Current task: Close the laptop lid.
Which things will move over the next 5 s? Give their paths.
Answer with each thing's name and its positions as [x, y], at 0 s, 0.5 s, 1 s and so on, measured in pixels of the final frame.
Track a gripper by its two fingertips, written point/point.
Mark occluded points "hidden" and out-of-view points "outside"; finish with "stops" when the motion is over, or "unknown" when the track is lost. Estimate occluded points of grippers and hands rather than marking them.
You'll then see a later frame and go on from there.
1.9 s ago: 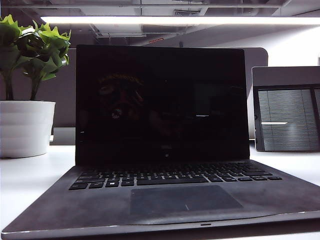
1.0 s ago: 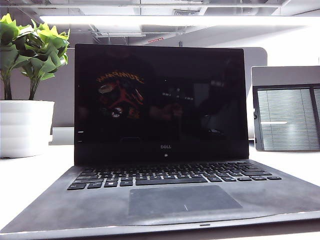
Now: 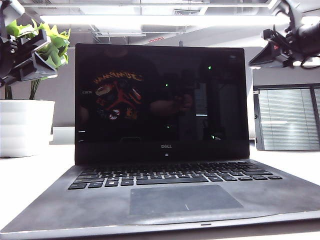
silver Dell laptop lid: [162, 104] [162, 104] [162, 103] [163, 101] [163, 98] [164, 95] [167, 95] [168, 140] [165, 171] [162, 187] [162, 187]
robot's left gripper: [52, 72]/[52, 72] [66, 78]/[66, 78] [86, 74]/[86, 74] [86, 73]/[86, 73] [89, 67]/[89, 67] [88, 72]/[88, 72] [91, 78]/[91, 78] [76, 134]/[76, 134] [60, 174]/[60, 174] [76, 141]/[76, 141] [37, 29]/[37, 29]
robot's right gripper: [248, 65]/[248, 65] [237, 64]/[237, 64] [235, 62]/[235, 62] [236, 63]/[236, 63] [236, 59]/[236, 59] [238, 66]/[238, 66] [246, 87]/[246, 87] [262, 130]/[262, 130] [280, 167]/[280, 167] [263, 139]/[263, 139] [261, 71]/[261, 71]

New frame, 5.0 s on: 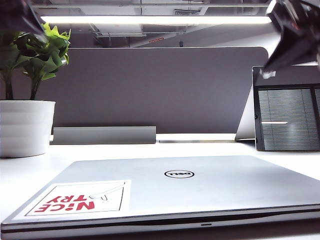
robot's left gripper: [36, 28]/[36, 28] outside outside outside outside outside outside outside stops
robot's right gripper: [261, 70]/[261, 70] outside outside stops

